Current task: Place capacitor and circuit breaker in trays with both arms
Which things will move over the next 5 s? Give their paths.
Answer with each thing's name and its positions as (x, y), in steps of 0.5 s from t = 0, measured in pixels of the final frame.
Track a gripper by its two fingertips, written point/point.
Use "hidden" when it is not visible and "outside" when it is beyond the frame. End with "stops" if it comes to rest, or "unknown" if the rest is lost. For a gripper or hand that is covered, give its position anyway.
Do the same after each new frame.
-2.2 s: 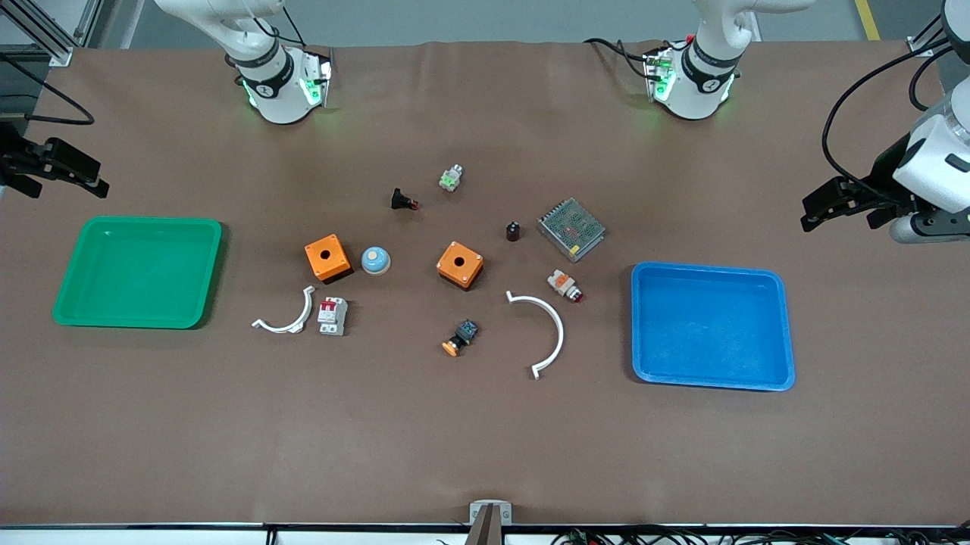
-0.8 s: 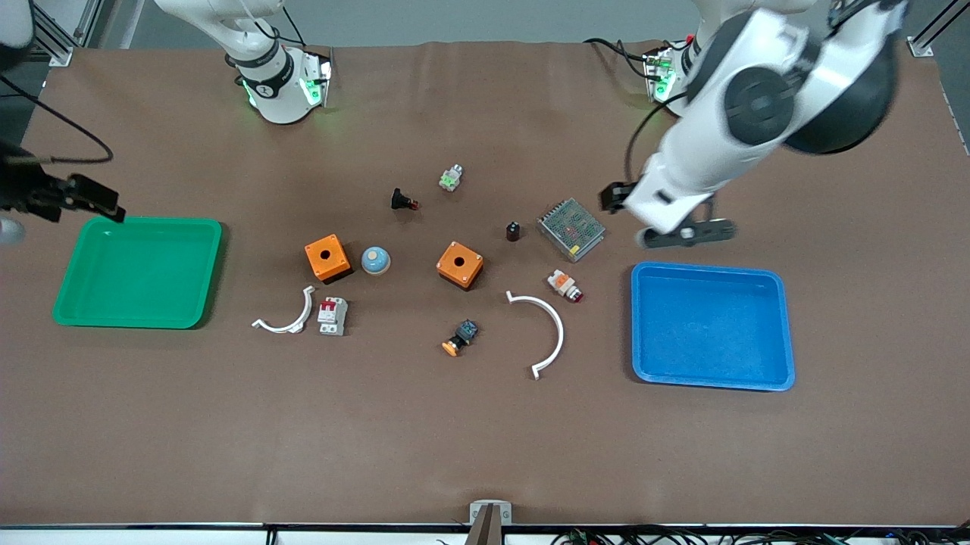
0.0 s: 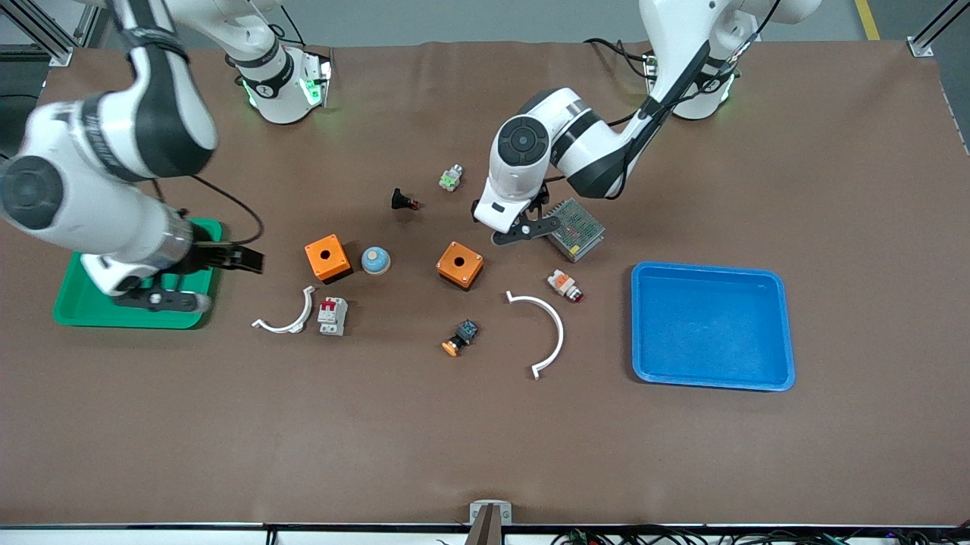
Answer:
white circuit breaker with red switch: (332, 315) (332, 315) (332, 315) (332, 315) (332, 315) (332, 317) (318, 324) (255, 320) (171, 308) (141, 285) (133, 273)
small black cylindrical capacitor: hidden hidden hidden hidden hidden hidden hidden hidden (685, 310) (697, 323) (699, 325)
robot's left gripper: (488, 219)/(527, 208) (490, 217)/(527, 209) (494, 228)/(531, 222) (495, 232)/(524, 227) (503, 233)/(518, 230) (504, 236)/(518, 234) (531, 253)/(546, 249) (614, 284)/(630, 281) (690, 314)/(706, 311) (699, 324)/(714, 322) (699, 324)/(714, 322)
robot's right gripper: (209, 264)/(258, 268) (281, 284)/(323, 287) (304, 297)/(344, 299) (314, 304)/(353, 306) (315, 306)/(354, 308) (321, 312)/(348, 313) (320, 317)/(337, 319) (240, 325)/(258, 328) (166, 301)/(184, 303) (133, 278)/(150, 279) (125, 267)/(141, 268)

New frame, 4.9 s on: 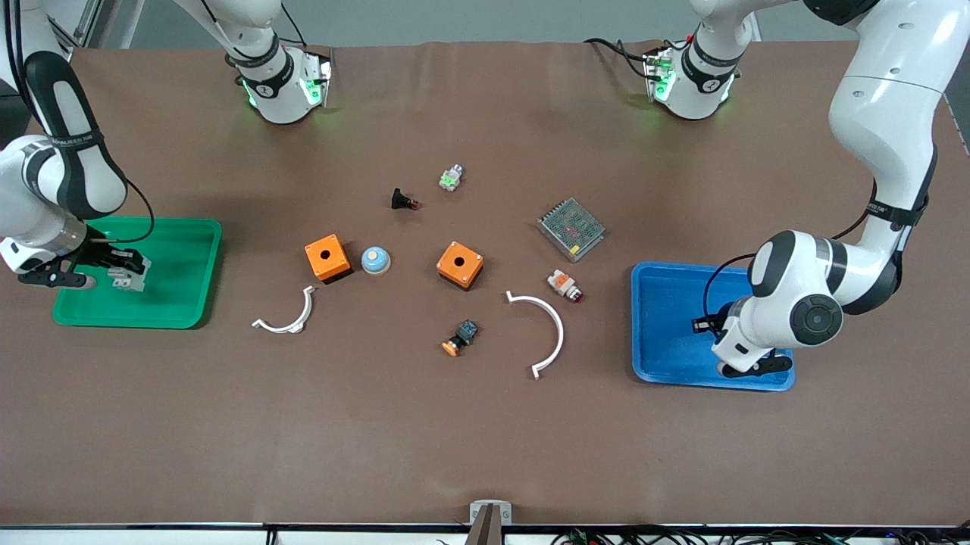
robot's left gripper: (701, 324)/(716, 322) (696, 324)/(710, 322) (692, 328)/(720, 323) (725, 319)/(770, 313) (790, 278)/(842, 272) (828, 251)/(887, 242) (833, 243)/(892, 235) (823, 236)/(883, 228) (828, 235)/(887, 226) (828, 239)/(888, 230) (822, 239)/(879, 232)
robot's right gripper: (123, 269)/(140, 270) (134, 264)/(150, 266) (137, 265)/(155, 266) (104, 265)/(144, 264) (121, 268)/(168, 270) (134, 250)/(186, 247) (105, 243)/(161, 240) (84, 247)/(142, 244) (81, 239)/(139, 237) (60, 213)/(120, 211) (53, 192)/(114, 191)

